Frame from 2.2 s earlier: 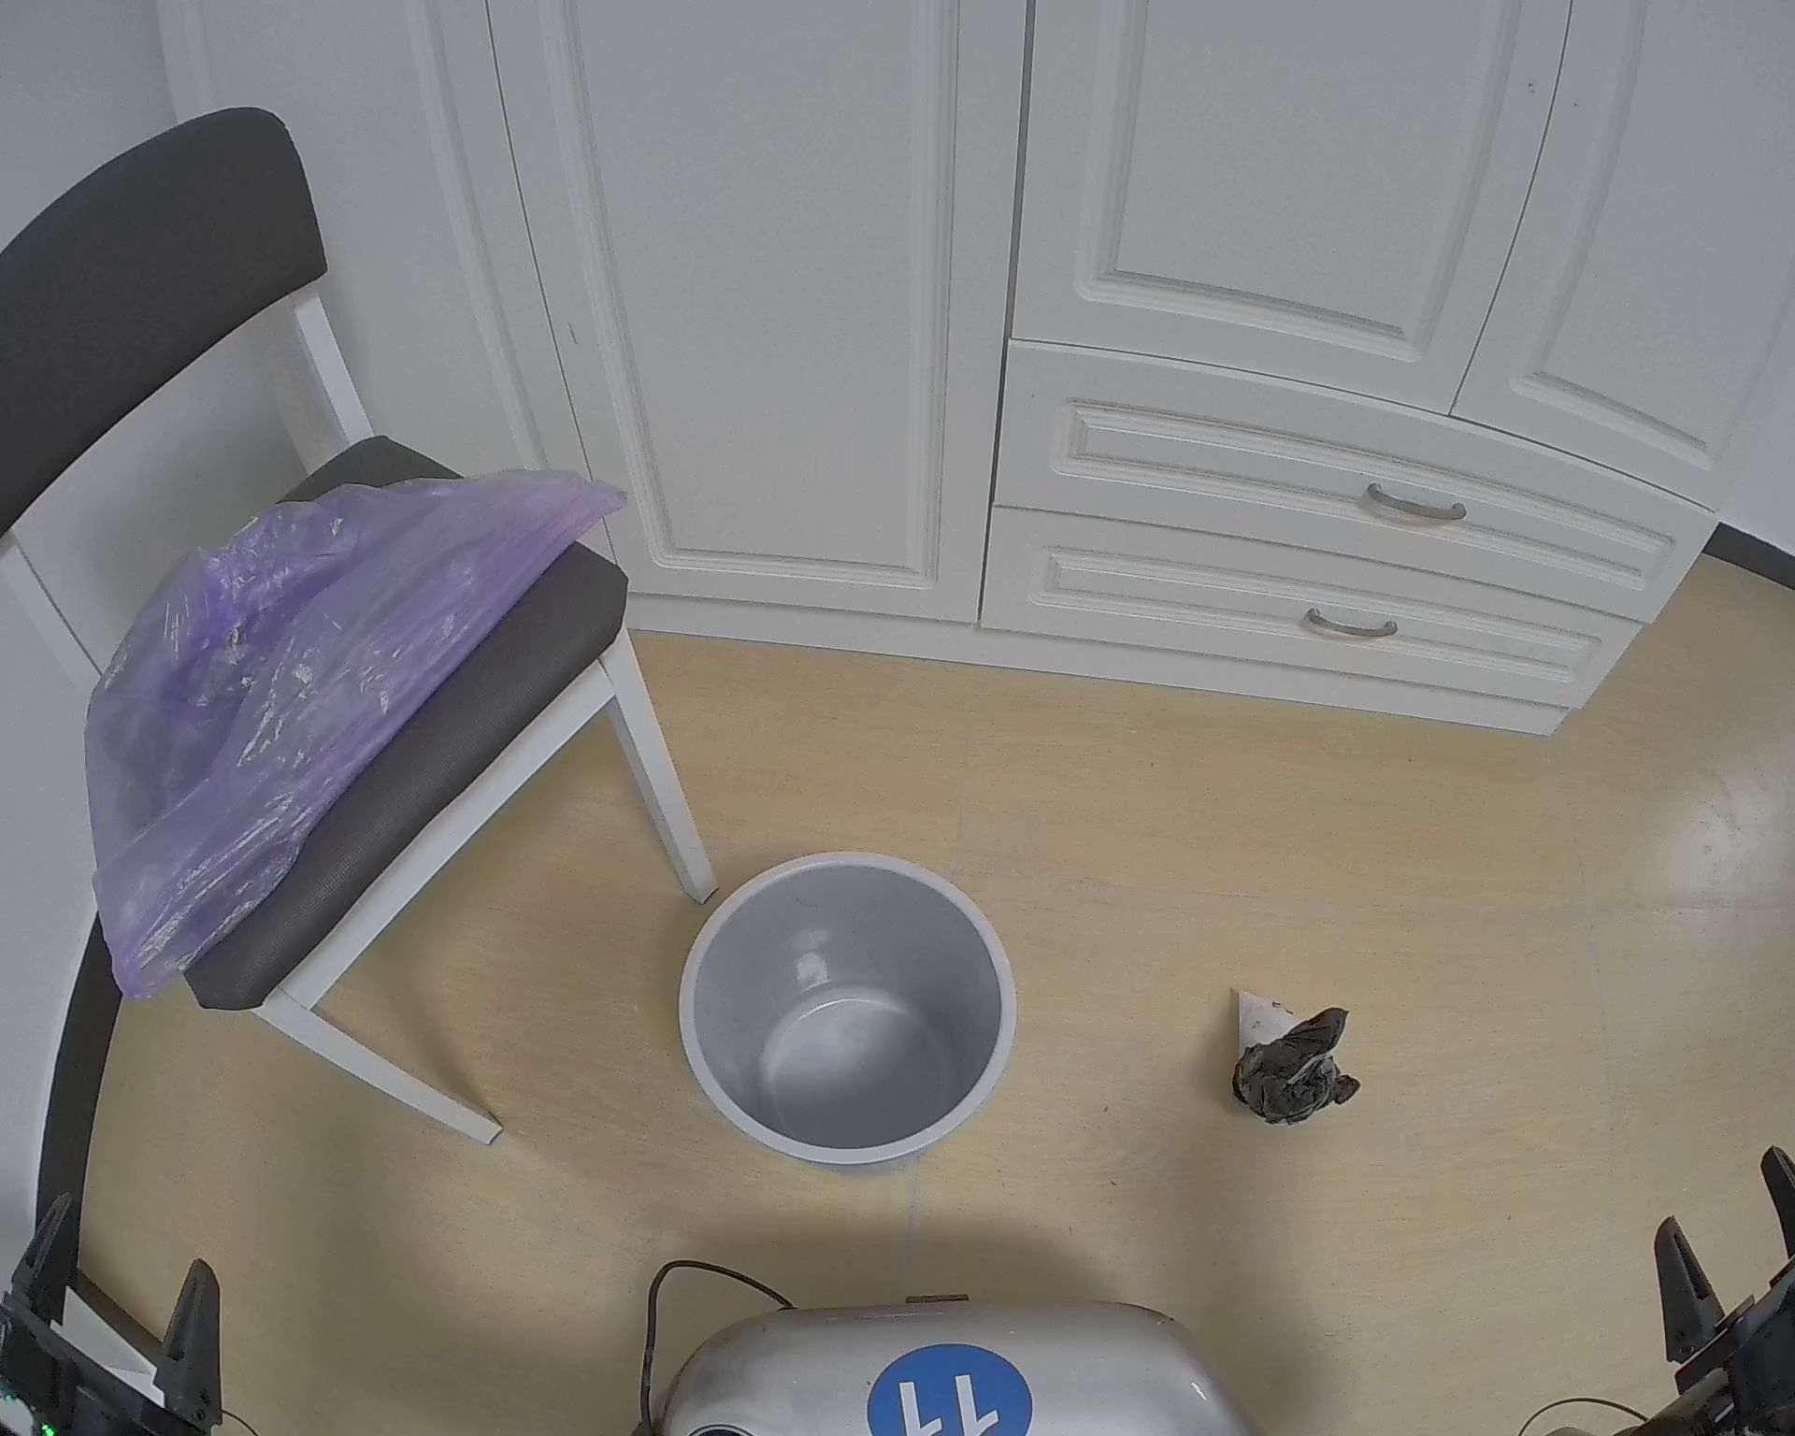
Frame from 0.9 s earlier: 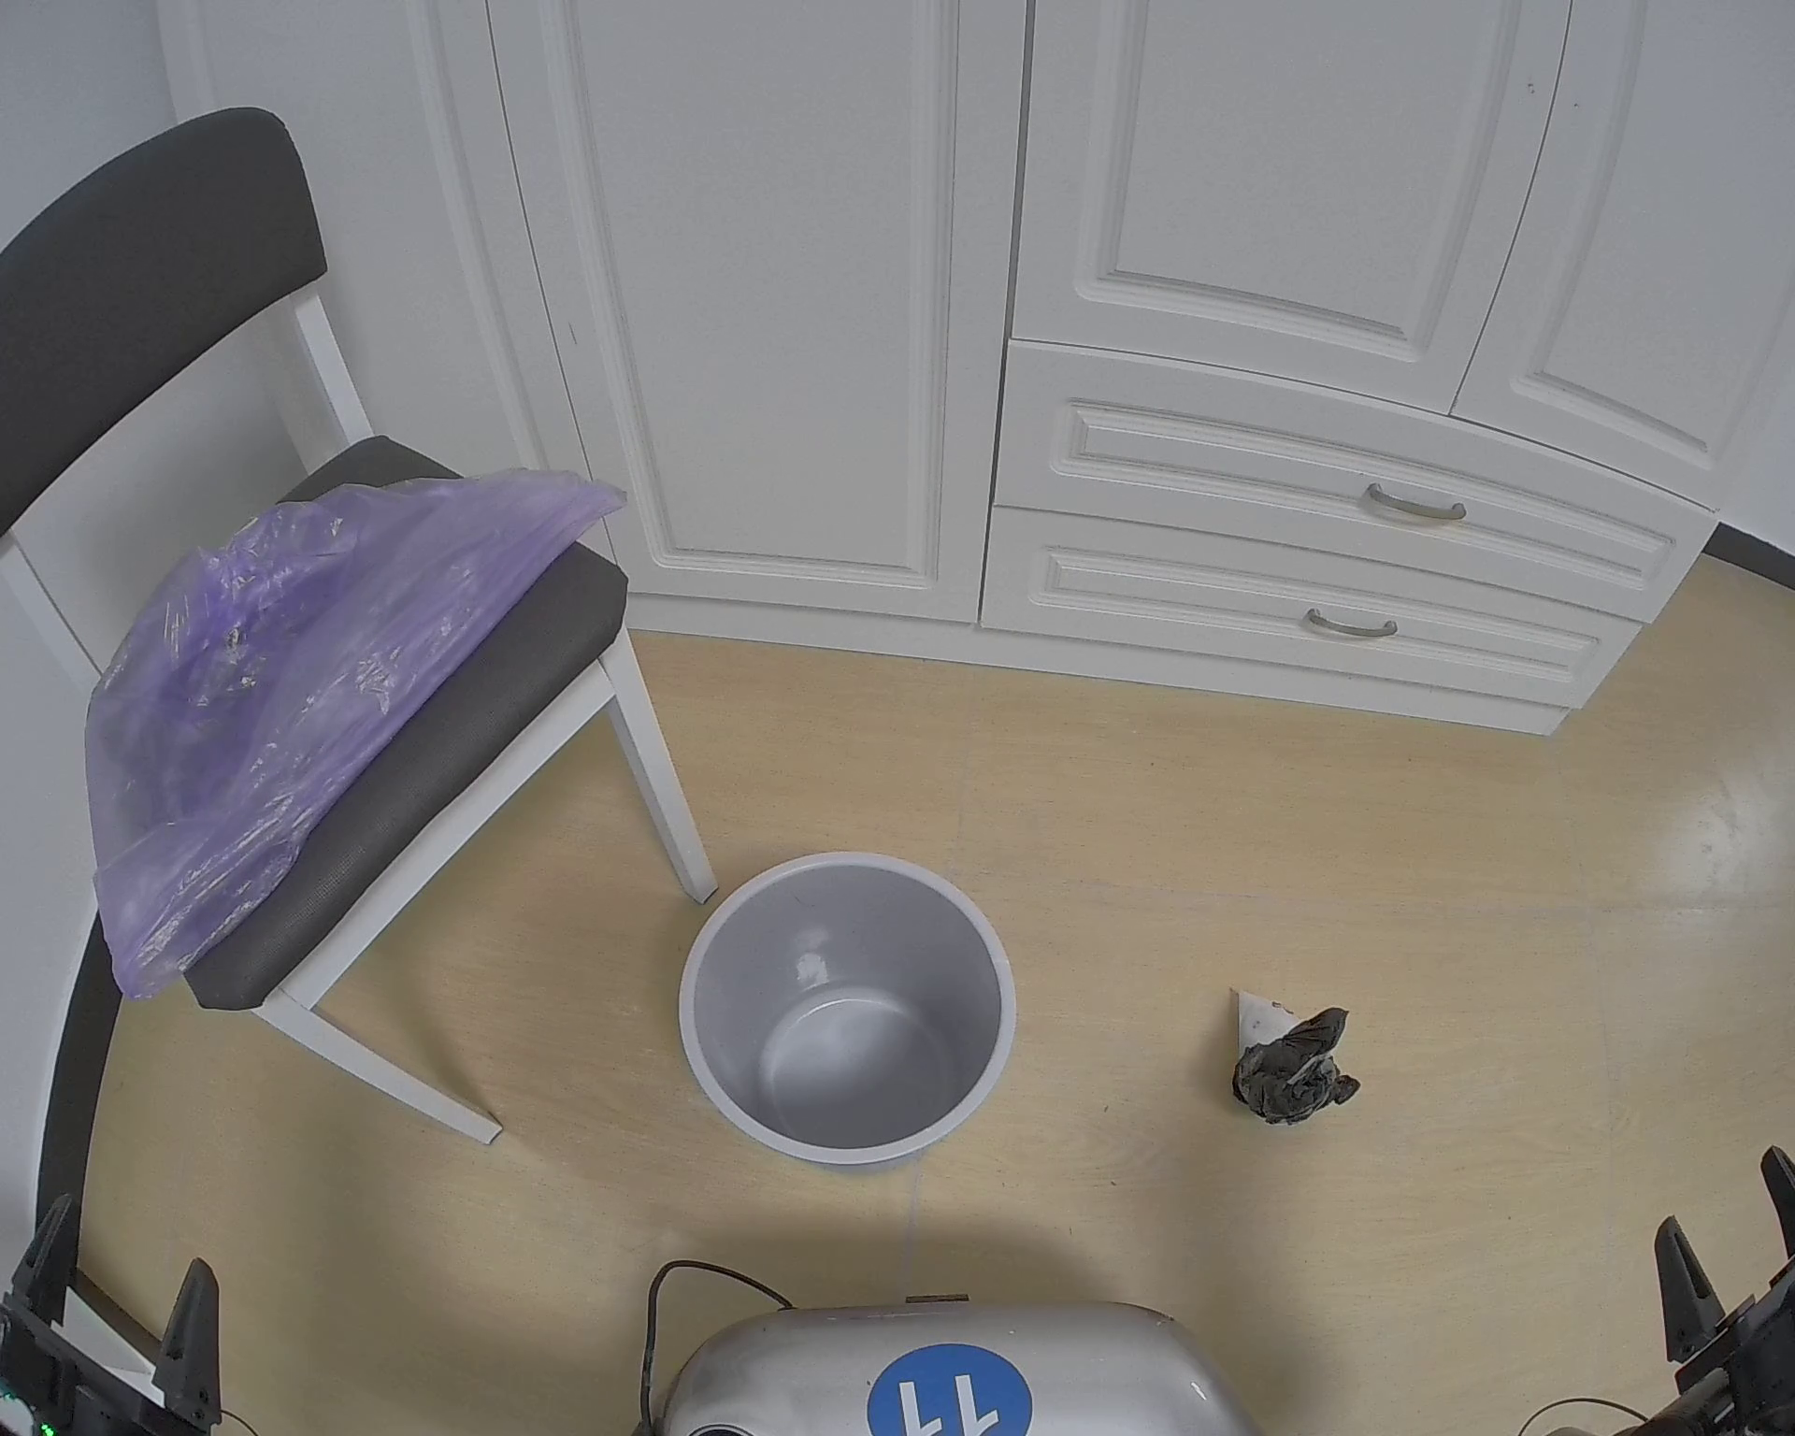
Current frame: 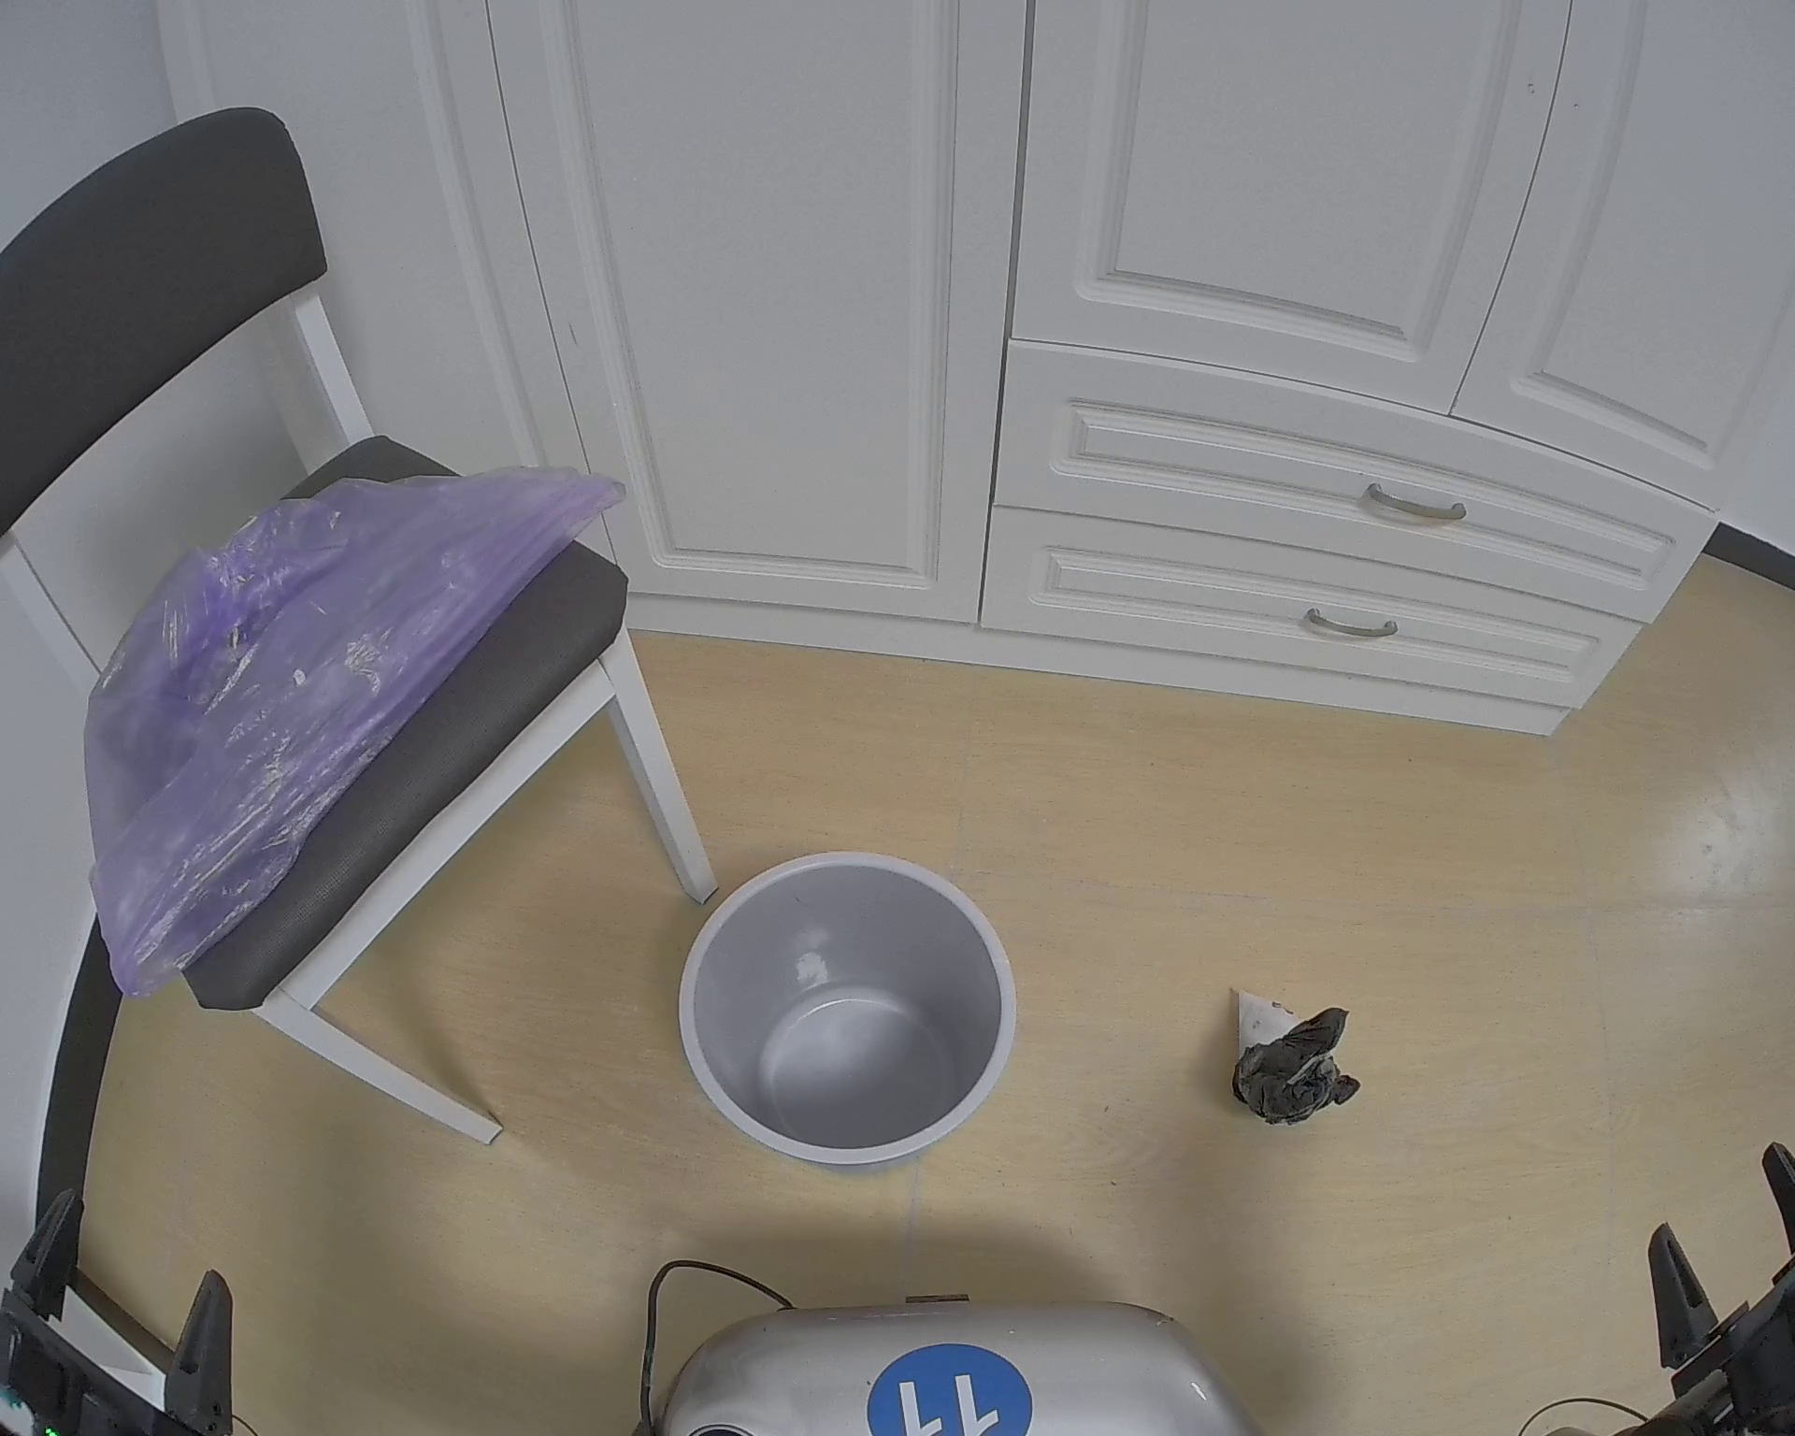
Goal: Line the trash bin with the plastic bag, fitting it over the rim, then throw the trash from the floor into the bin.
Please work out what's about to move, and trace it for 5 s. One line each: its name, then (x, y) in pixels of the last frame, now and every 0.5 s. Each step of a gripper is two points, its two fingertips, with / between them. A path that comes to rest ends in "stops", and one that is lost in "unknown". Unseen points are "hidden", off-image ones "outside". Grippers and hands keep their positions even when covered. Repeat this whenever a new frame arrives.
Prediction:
purple plastic bag: (295, 687) (295, 687) (295, 687) (295, 687) (295, 687) (295, 687) (295, 682) (299, 663) (302, 646) stops
robot's left gripper: (77, 1199)/(213, 1273) (51, 1183)/(171, 1238) outside/(86, 1107) outside/(110, 1089) outside/(118, 1031) (18, 913)/(135, 996) (38, 887)/(153, 944) (30, 897)/(141, 889) (23, 868)/(131, 847) outside/(93, 849) outside/(72, 827)
robot's right gripper: (1663, 1231)/(1768, 1154) (1687, 1205)/(1781, 1139) (1767, 1019)/outside (1720, 811)/outside (1691, 795)/(1784, 784) (1694, 782)/(1786, 772) (1707, 748)/outside (1715, 747)/outside (1716, 753)/outside (1690, 776)/(1772, 748) (1690, 776)/(1771, 747)

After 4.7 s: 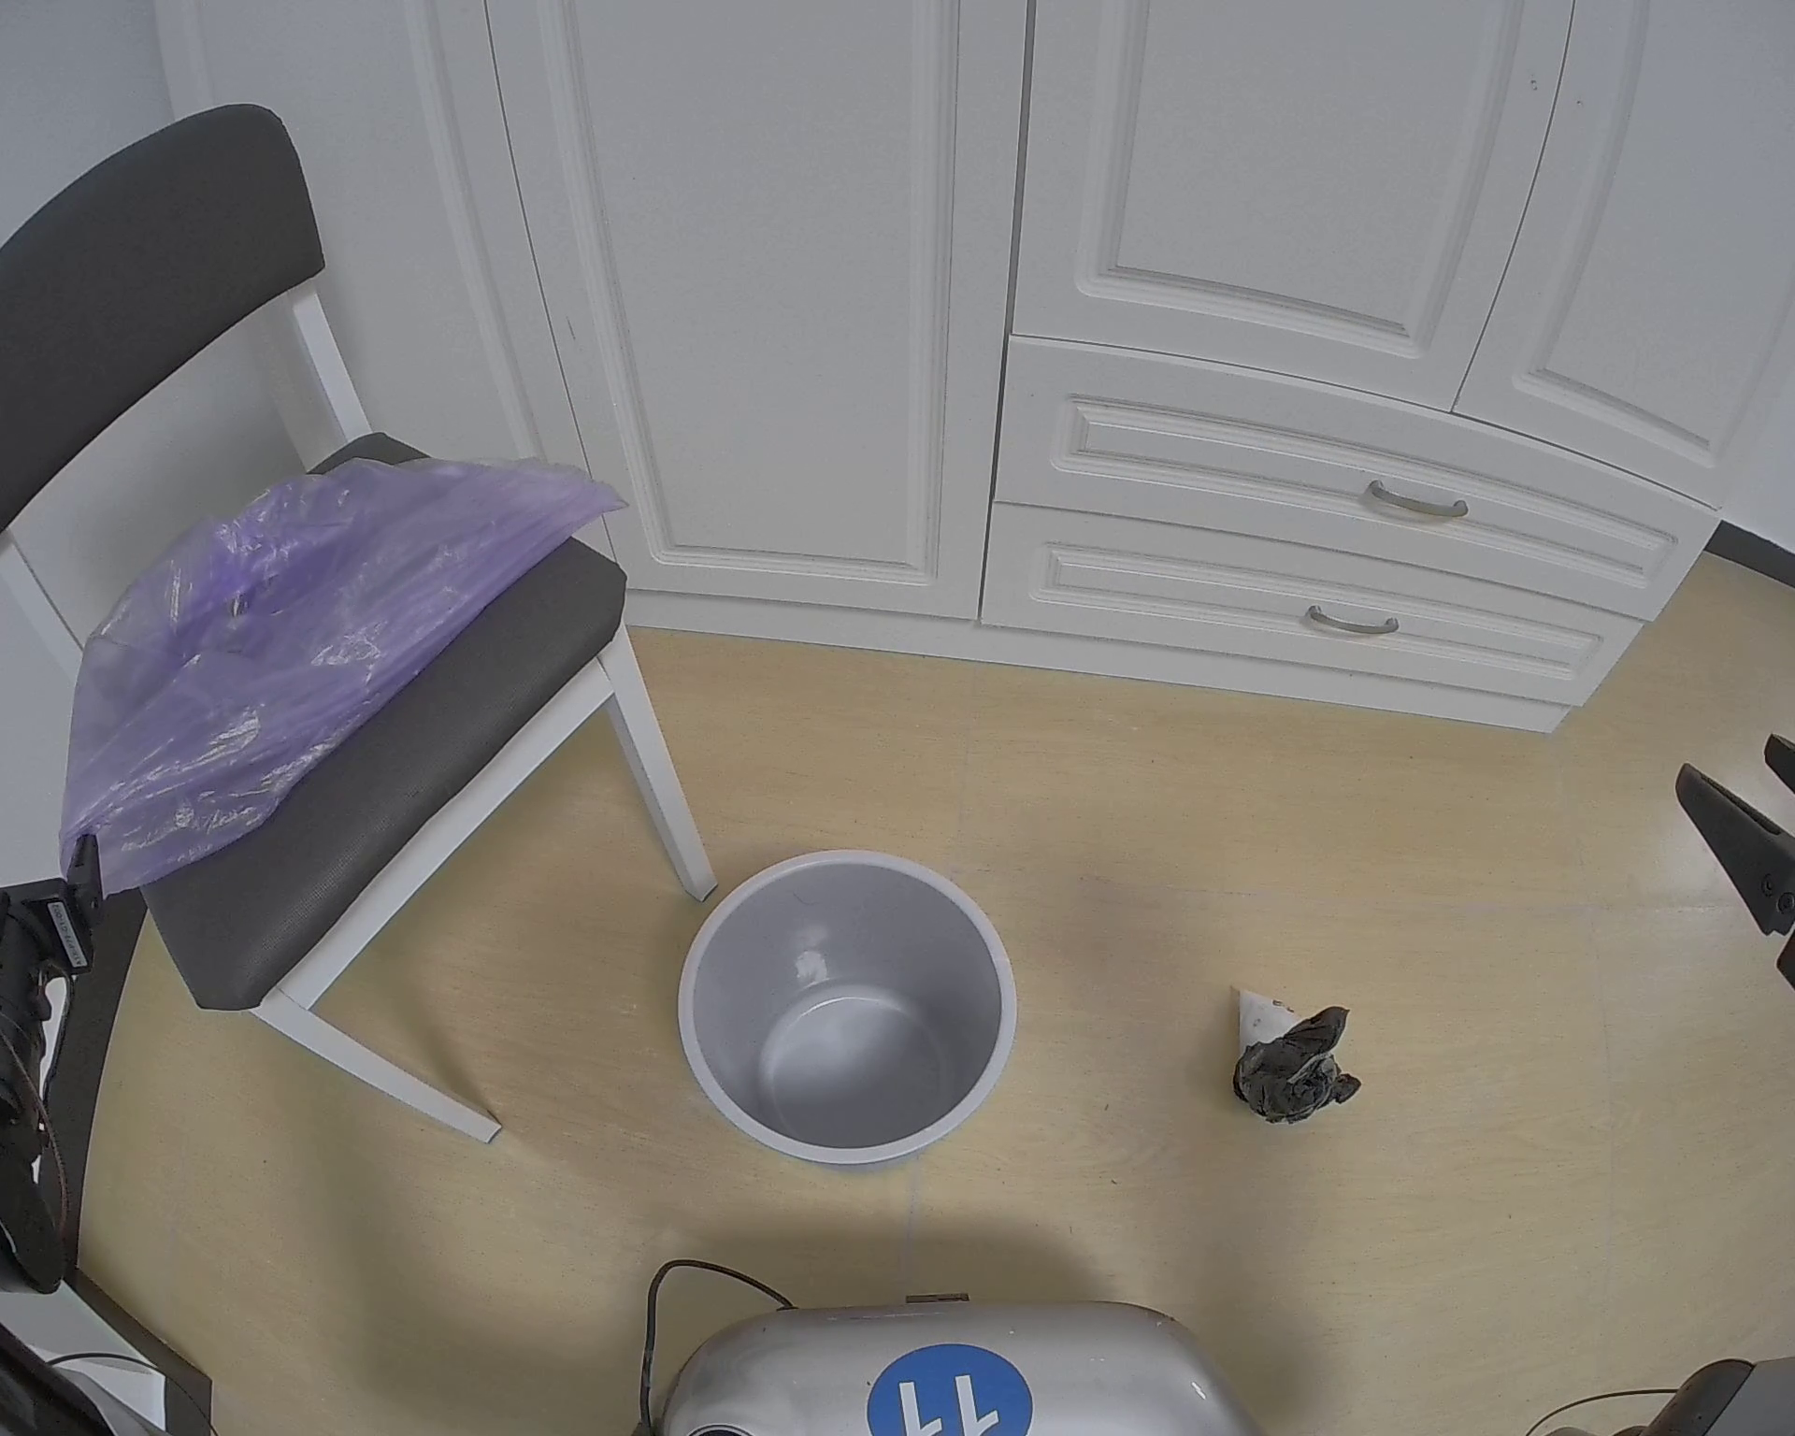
purple plastic bag: (292, 645) (288, 649) (285, 652) (298, 639) (348, 614) (372, 595) (415, 590) (460, 687) (482, 747) (513, 777) (578, 909)
robot's left gripper: outside/(81, 833) (6, 844)/(40, 837) (30, 850)/(36, 849) (57, 772)/(64, 772) (135, 614)/(143, 614) (162, 540)/(171, 539) (235, 482)/(244, 481) (229, 465)/(394, 456) (287, 572)/(488, 622) (444, 840)/(626, 936) (451, 895)/(603, 957)
robot's right gripper: (1690, 777)/(1772, 747) (1690, 775)/(1772, 746) (1690, 778)/(1771, 748) (1684, 786)/(1767, 747) (1714, 742)/outside (1646, 692)/(1727, 664) (1492, 829)/(1593, 757) (1286, 957)/(1425, 851) (1144, 1048)/(1311, 933) (1111, 1093)/(1281, 975) (1107, 1088)/(1279, 973)

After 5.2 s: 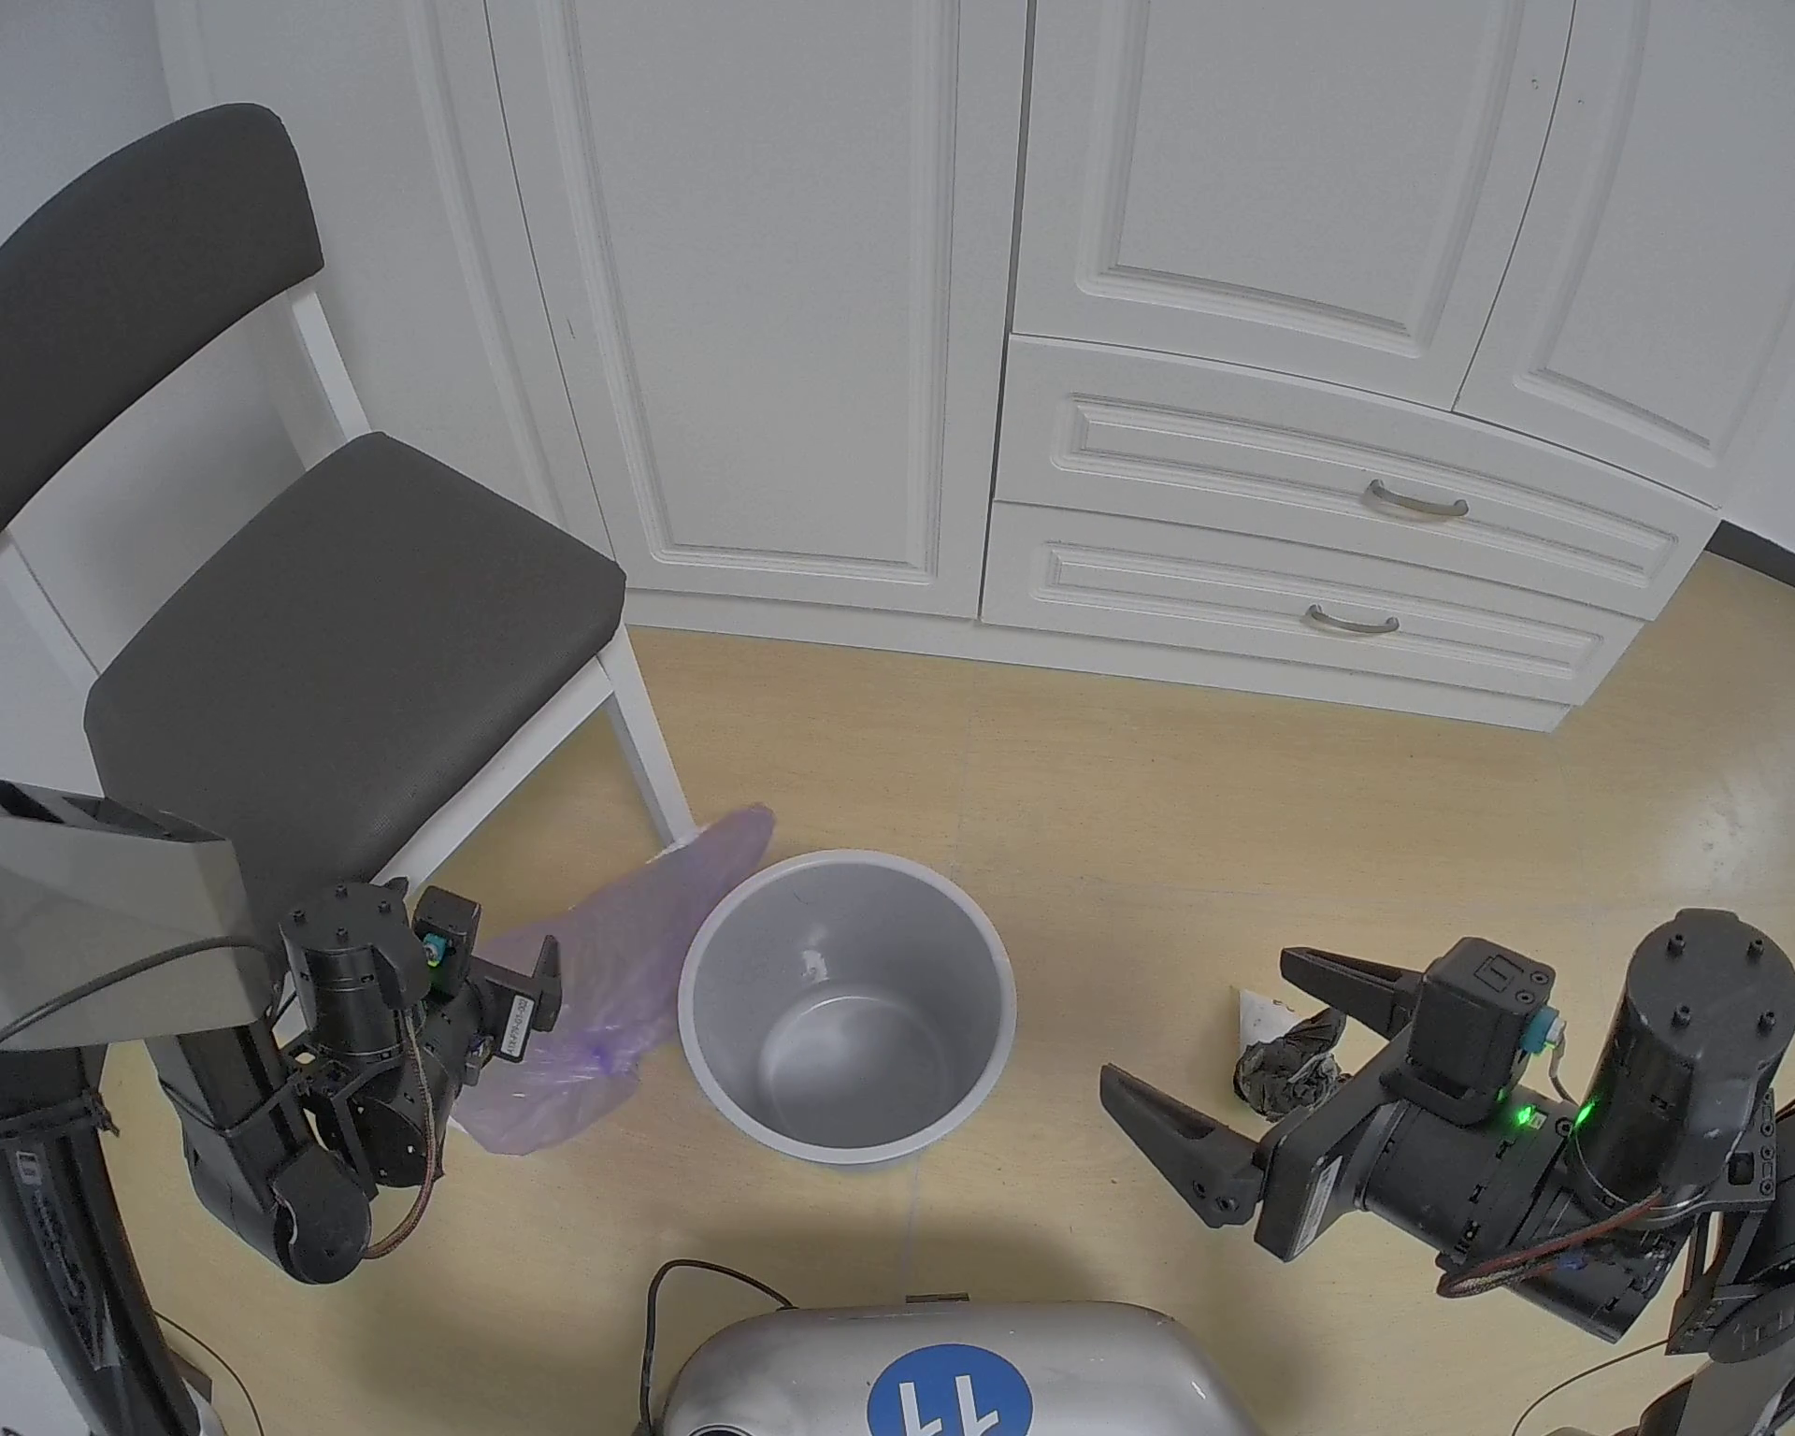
purple plastic bag: (606, 990) (595, 1024) (595, 1024) (595, 1024) (595, 1024) (595, 1024) (595, 1024) (595, 1022) (595, 1014) (581, 993) (555, 942)
robot's left gripper: (405, 888)/(545, 943) (464, 976)/(596, 1043) (538, 1079)/(652, 1151) (563, 1045)/(662, 1123) (603, 988)/(683, 1074) (607, 918)/(678, 1004) (612, 949)/(679, 1032) (639, 991)/(660, 1018) (633, 969)/(636, 974) (563, 930)/(568, 935) (544, 846)/(550, 853)
robot's right gripper: (1115, 1077)/(1286, 964) (1125, 1077)/(1296, 962) (1132, 1065)/(1303, 953) (1142, 1051)/(1312, 940) (1155, 1028)/(1324, 922) (1159, 1009)/(1326, 913) (1152, 1008)/(1315, 916) (1150, 1010)/(1313, 919) (1159, 1001)/(1322, 907) (1187, 975)/(1350, 878) (1201, 969)/(1361, 871)

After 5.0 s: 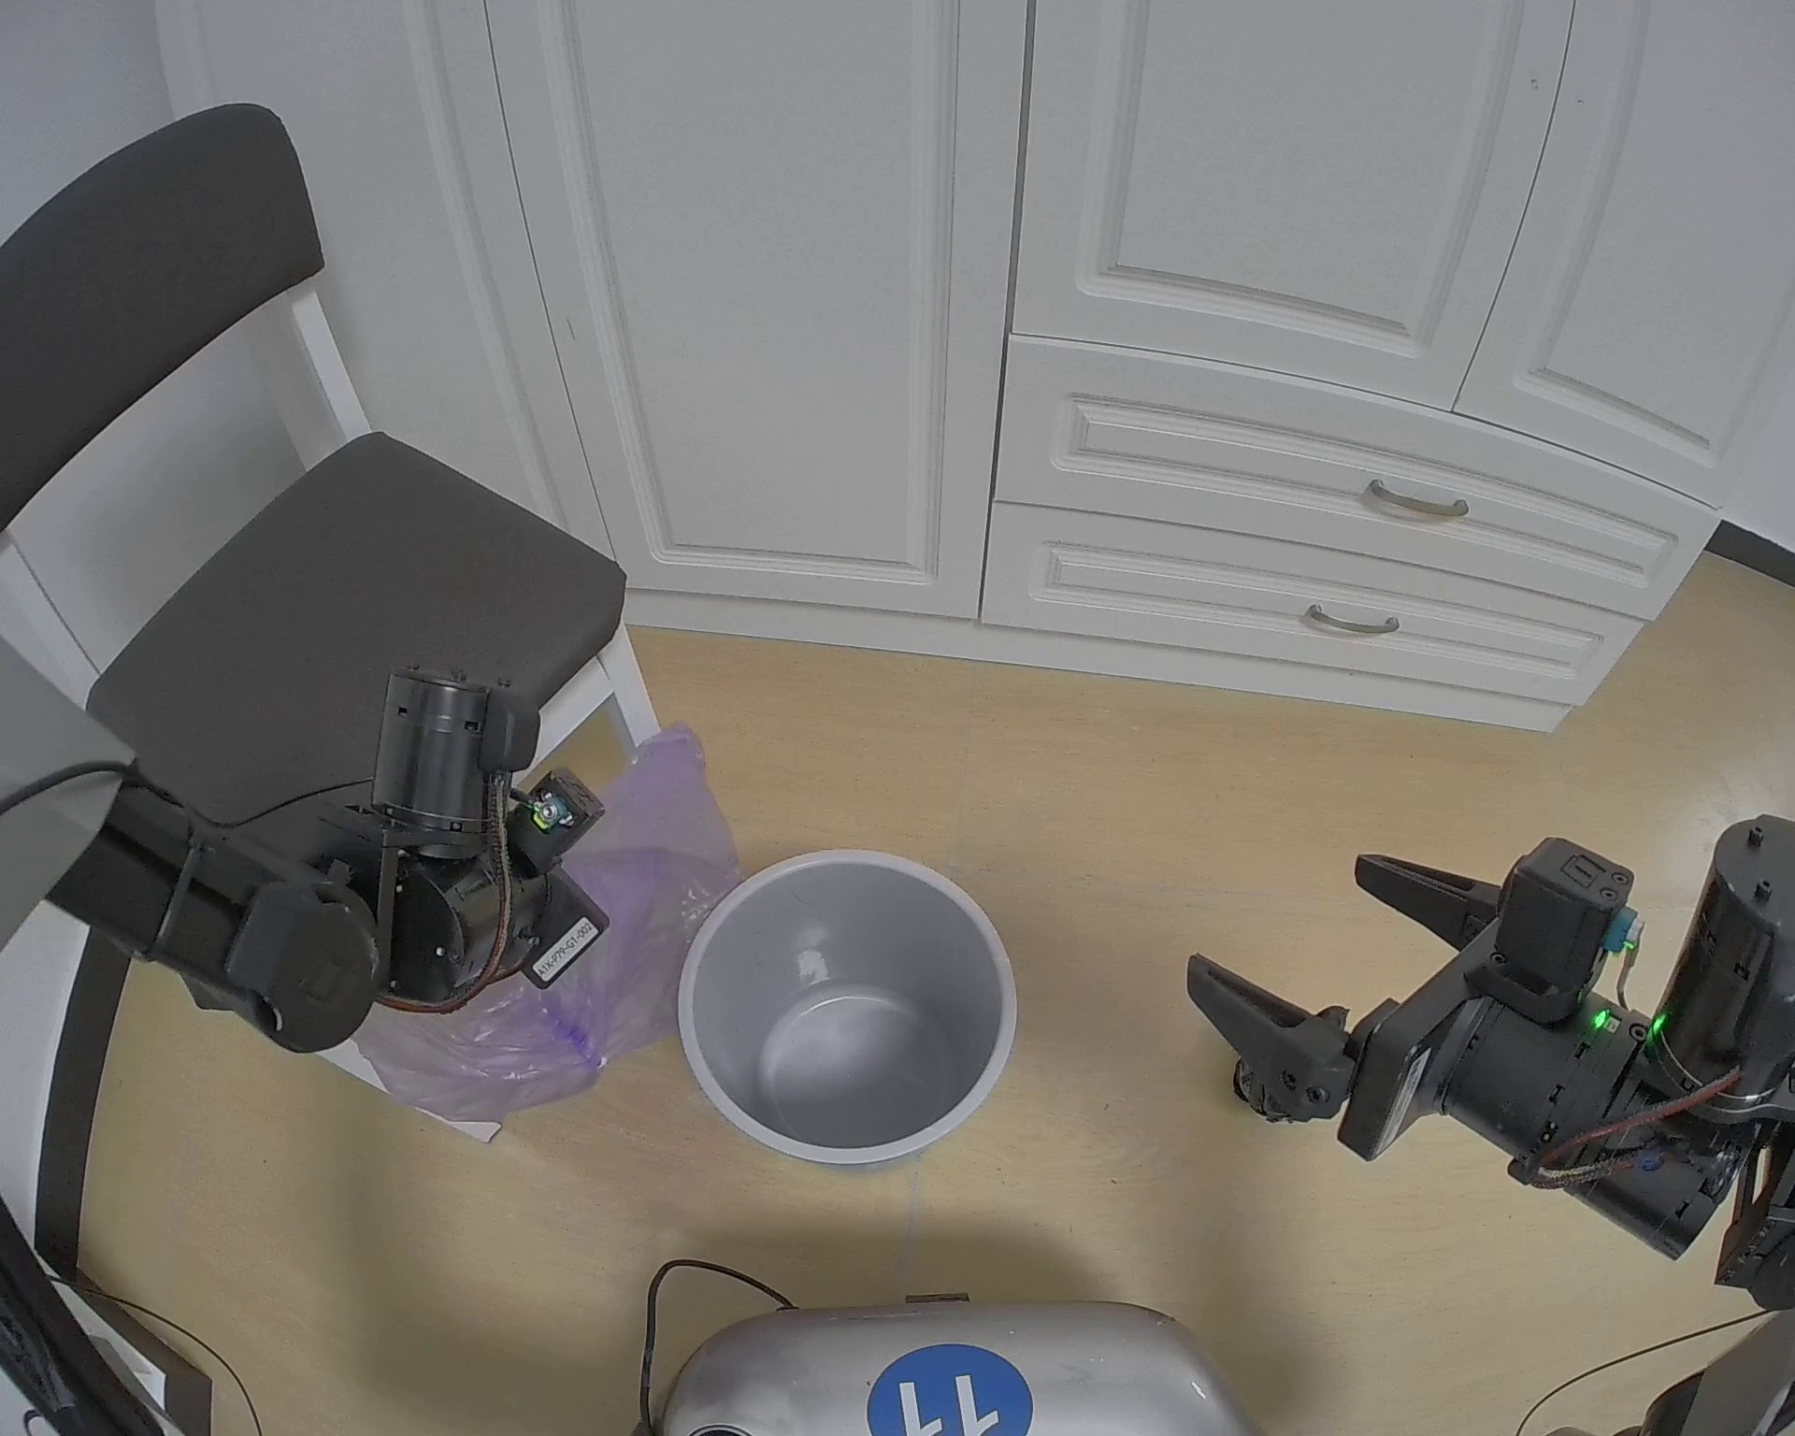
purple plastic bag: (555, 942) (567, 869) (659, 738) (752, 606) (830, 589) (858, 691) (879, 858) (889, 1018) (948, 1057) (912, 1000) (881, 953)
robot's left gripper: (544, 846)/(550, 853) (518, 744)/(525, 751) (551, 599)/(561, 605) (618, 403)/(630, 405) (634, 342)/(644, 342) (622, 459)/(628, 464) (613, 733)/(616, 748) (610, 780)/(612, 796) (612, 784)/(614, 800) (634, 739)/(636, 753) (586, 629)/(586, 641)
robot's right gripper: (1201, 969)/(1361, 871) (1222, 951)/(1374, 861) (1191, 999)/(1339, 909) (1093, 1036)/(1236, 961) (1070, 972)/(1185, 928) (1147, 888)/(1215, 901) (1275, 686)/(1287, 755) (1303, 733)/(1274, 795) (1422, 713)/(1333, 767) (1578, 697)/(1414, 737) (1539, 796)/(1399, 789)

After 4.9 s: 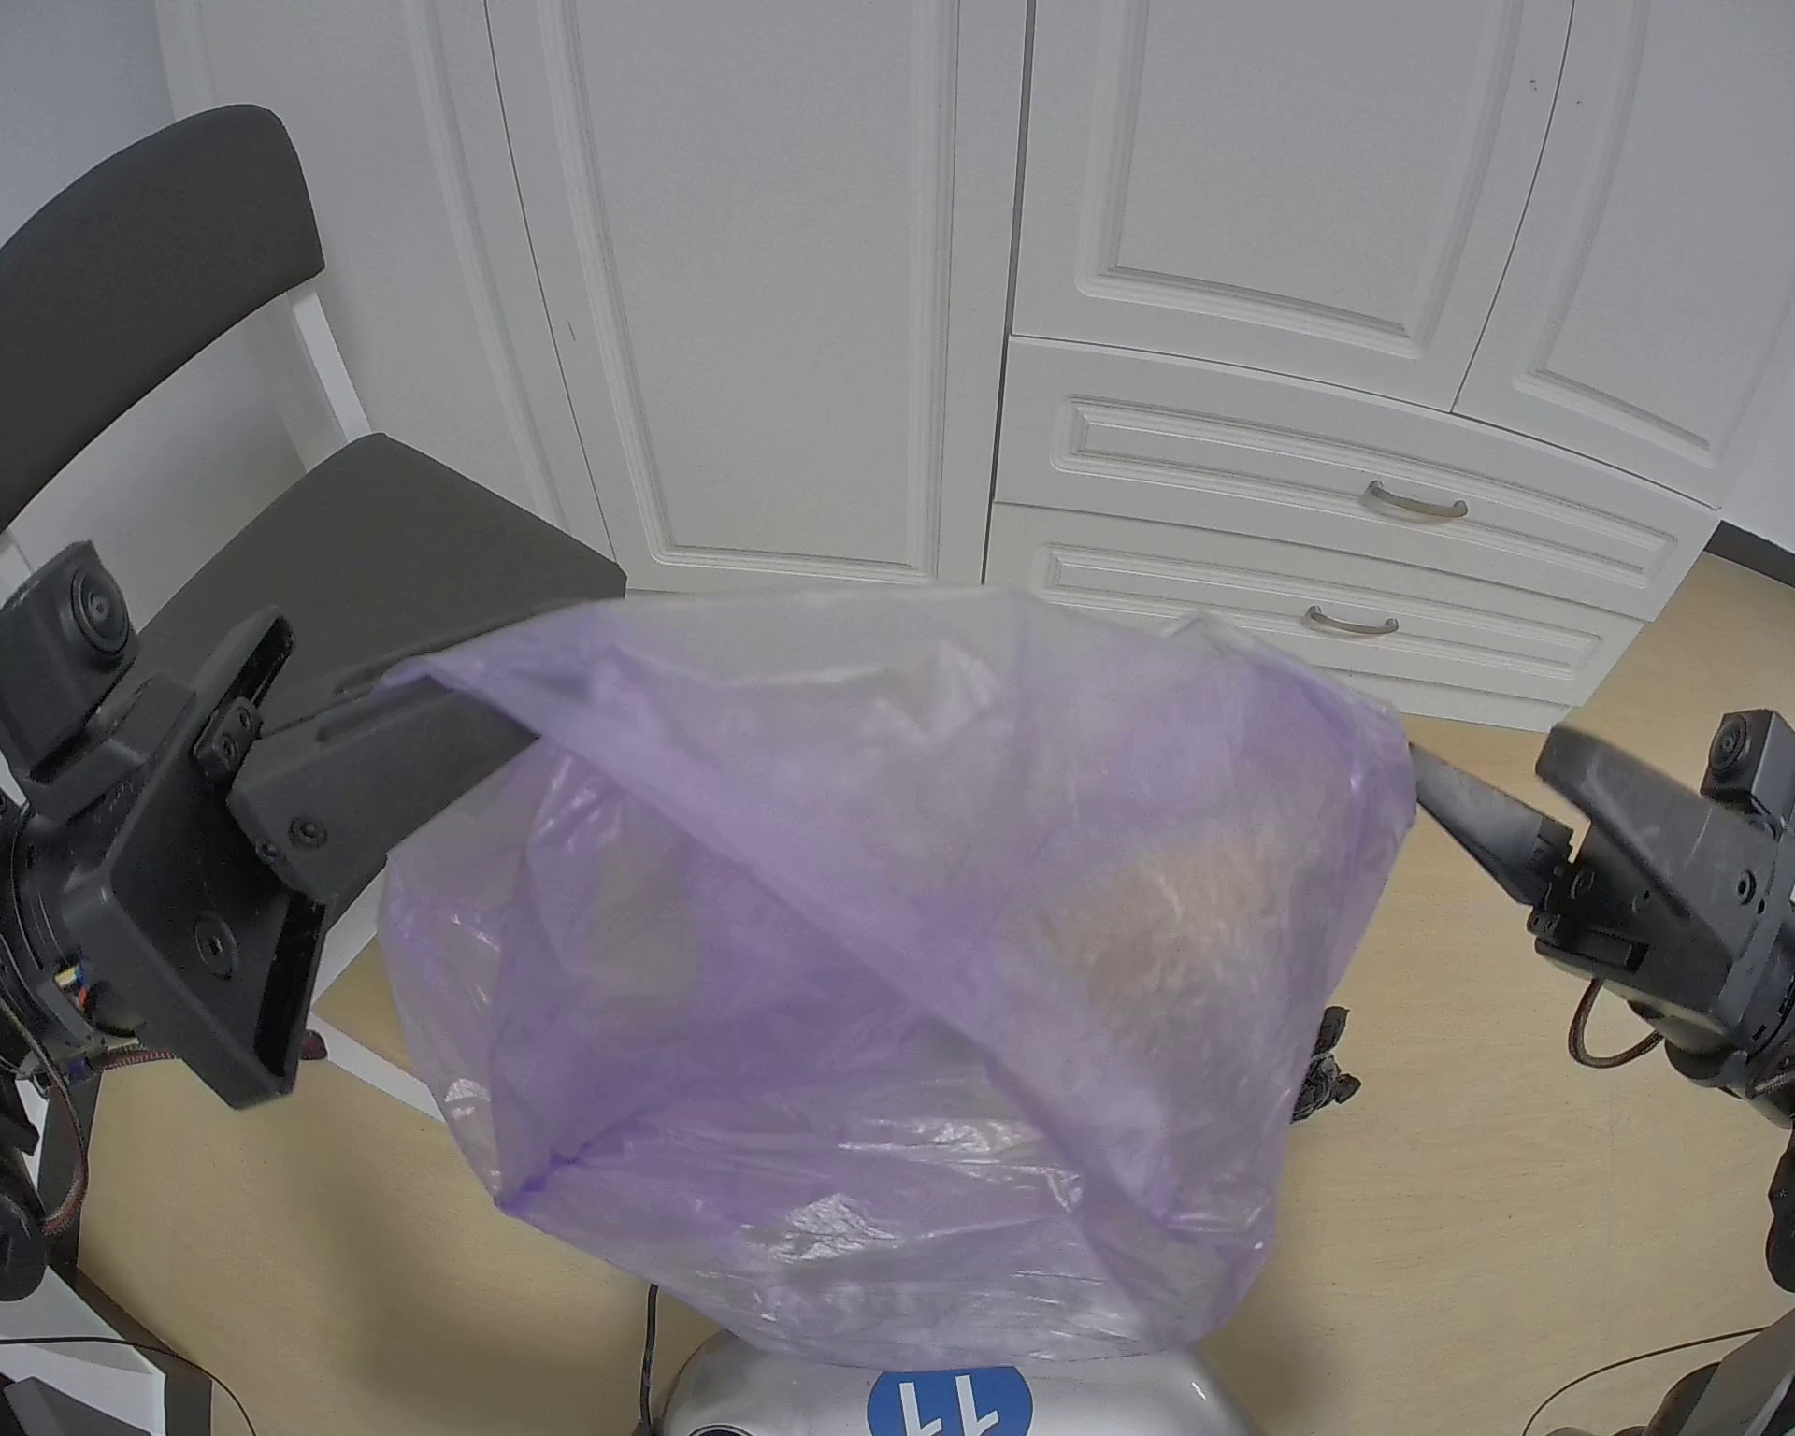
purple plastic bag: (883, 954) (872, 951) (860, 949) (852, 990) (850, 1094) (757, 1212) (662, 1136) (643, 1026) (624, 916) (614, 801) (641, 669)
robot's left gripper: (584, 623)/(584, 635) (574, 650)/(573, 664) (542, 702)/(538, 720) (539, 747)/(535, 767) (498, 793)/(492, 816) (522, 837)/(517, 859) (469, 763)/(462, 784) (354, 735)/(342, 757) (274, 639)/(260, 657) (311, 129)/(304, 123) (436, 62)/(435, 54)
robot's right gripper: (1555, 761)/(1410, 768) (1434, 818)/(1343, 817) (1337, 749)/(1271, 770) (1376, 731)/(1280, 747) (1437, 702)/(1319, 717) (1442, 1030)/(1280, 919) (1349, 1179)/(1237, 1051) (1119, 1163)/(1083, 1066) (1185, 967)/(1172, 900) (1060, 1108)/(1153, 974) (879, 1359)/(937, 1178)

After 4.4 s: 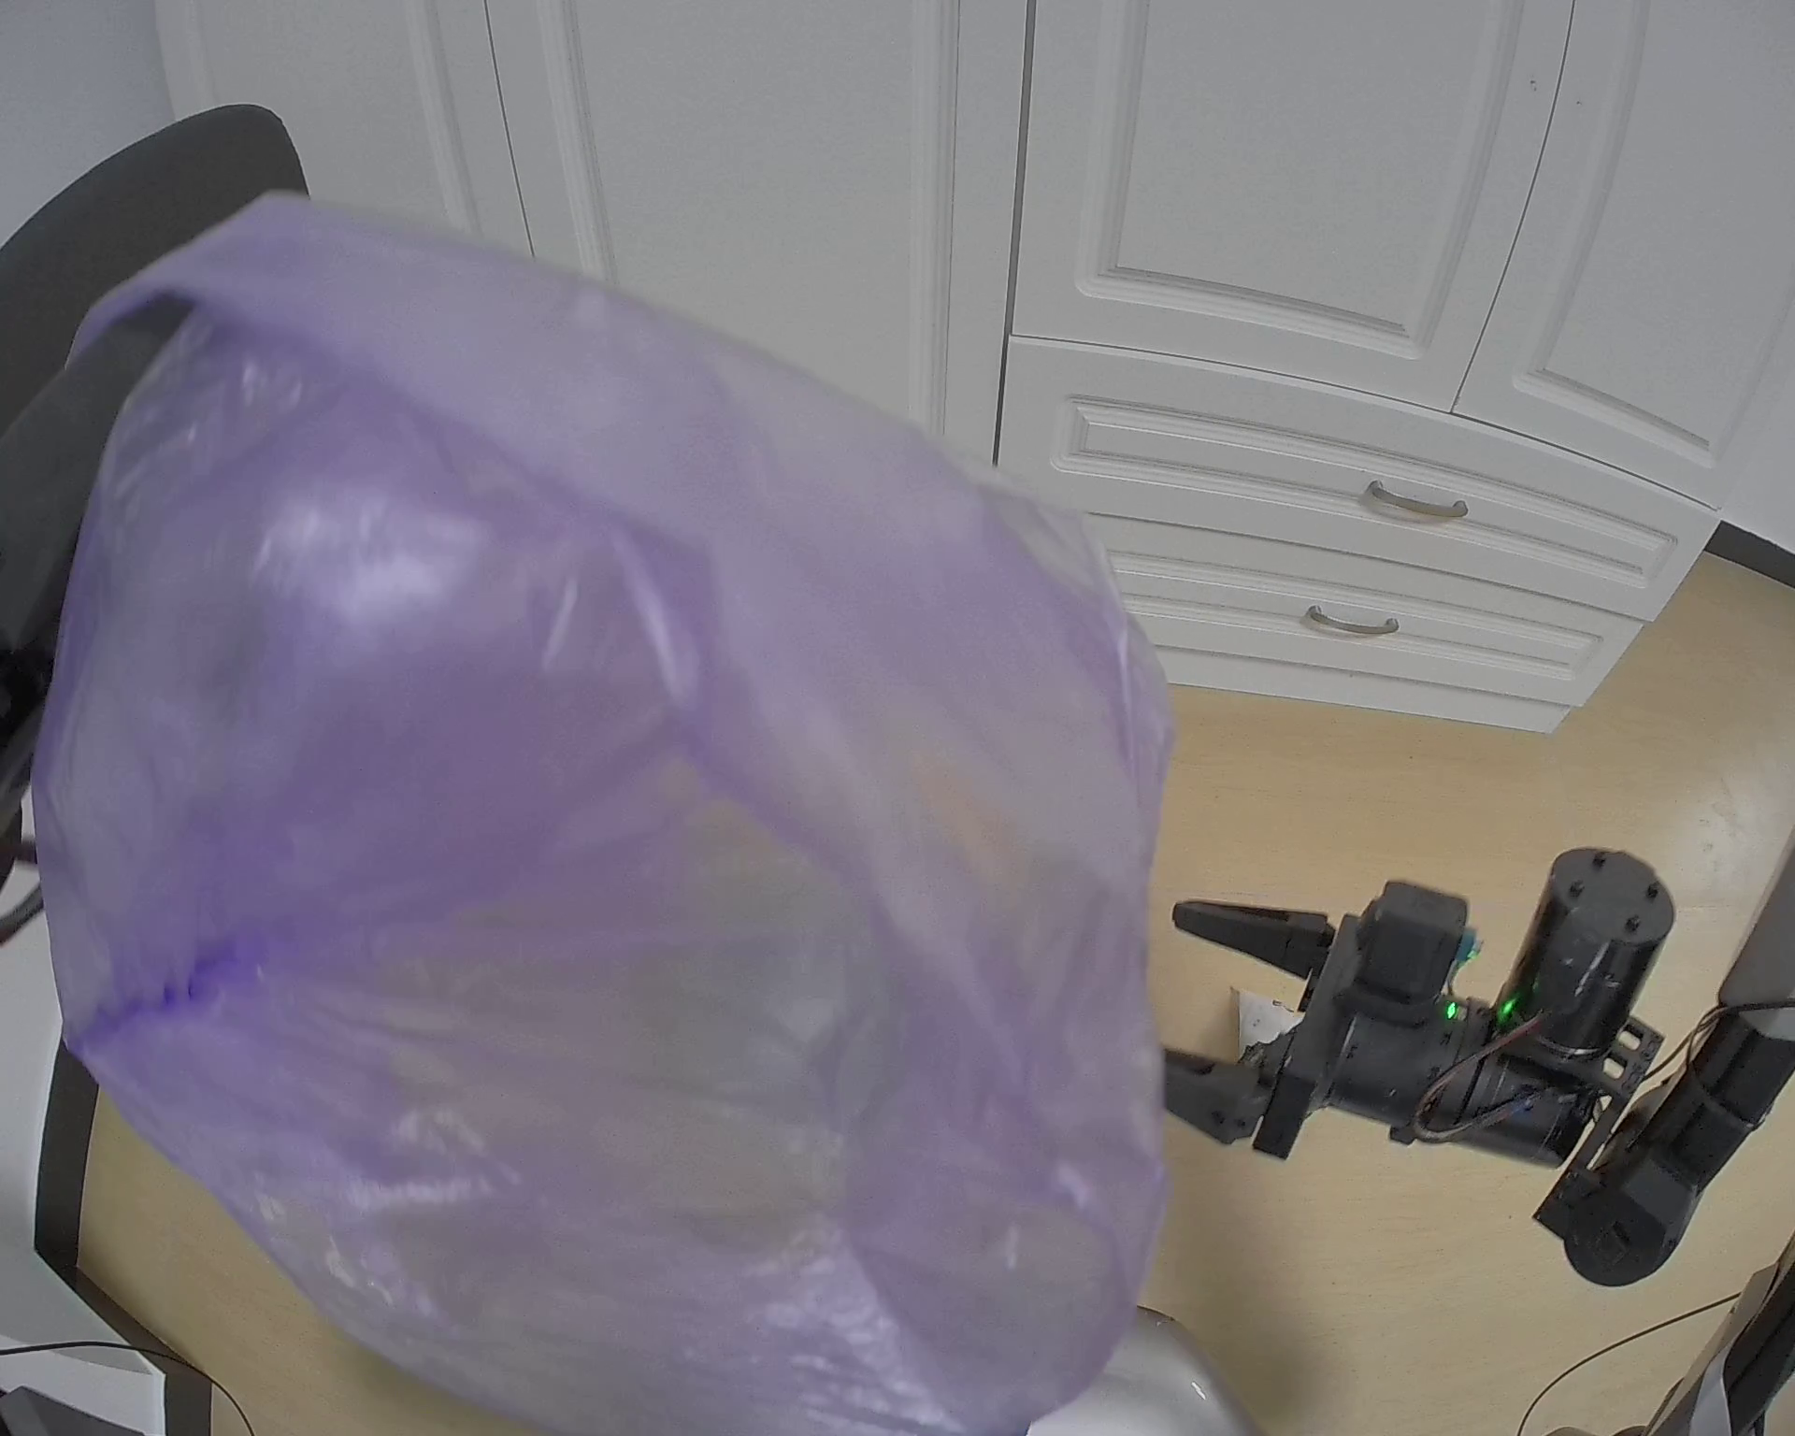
purple plastic bag: (609, 827) (636, 695) (662, 563) (648, 549) (623, 589) (623, 639) (617, 673) (773, 704) (921, 755) (938, 913) (885, 929)
robot's left gripper: (272, 212)/(262, 210) (425, 63)/(423, 56) (438, 54)/(436, 46) (341, 15)/(336, 5) (293, 7)/outside (291, 23)/(285, 14) (294, 38)/(287, 28) (363, 264)/(360, 256) (578, 751)/(660, 742) (535, 932)/(641, 956) (466, 879)/(585, 883)
robot's right gripper: (1094, 1041)/(1179, 920) (914, 1351)/(977, 1175) (717, 1256)/(792, 1076) (750, 1096)/(852, 942) (668, 1085)/(787, 905) (596, 1247)/(716, 993) (529, 1325)/(607, 1113) (784, 1152)/(790, 1139) (1091, 952)/(1096, 944) (1092, 862)/(1098, 854) (979, 777)/(988, 771)

